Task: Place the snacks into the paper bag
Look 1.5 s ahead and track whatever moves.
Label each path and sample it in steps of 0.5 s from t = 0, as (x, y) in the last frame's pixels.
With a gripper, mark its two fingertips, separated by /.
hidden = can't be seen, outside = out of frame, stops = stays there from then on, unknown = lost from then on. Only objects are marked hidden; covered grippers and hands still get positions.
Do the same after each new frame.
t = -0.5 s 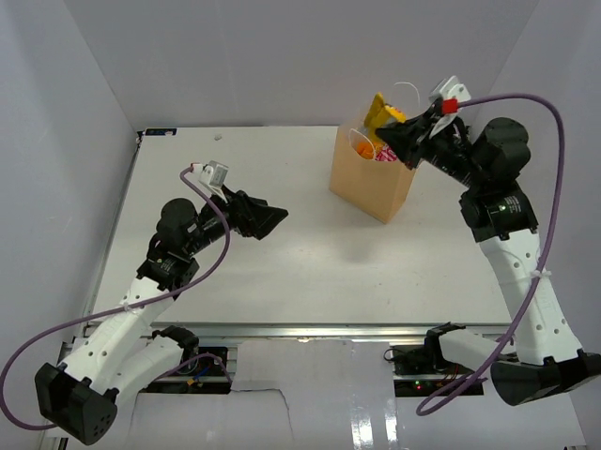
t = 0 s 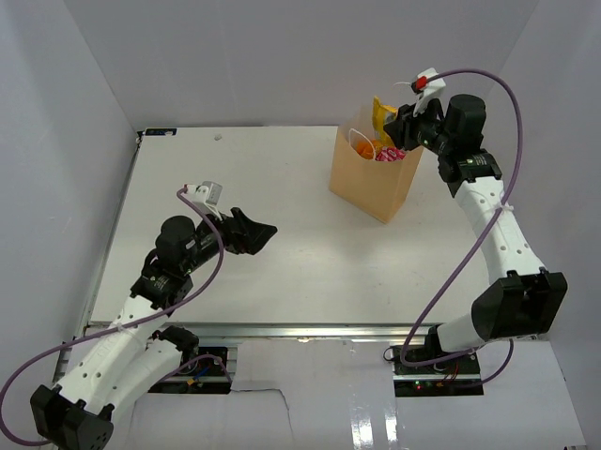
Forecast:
yellow snack packet: (385, 123) (371, 144) (365, 153) (365, 153)
robot's left gripper: (254, 223)/(276, 227) (246, 225)/(269, 226) (239, 221)/(263, 221) (238, 222)/(262, 221)
robot's right gripper: (385, 126)/(394, 121) (401, 138)/(433, 124) (422, 205)/(457, 199) (424, 208)/(460, 204)

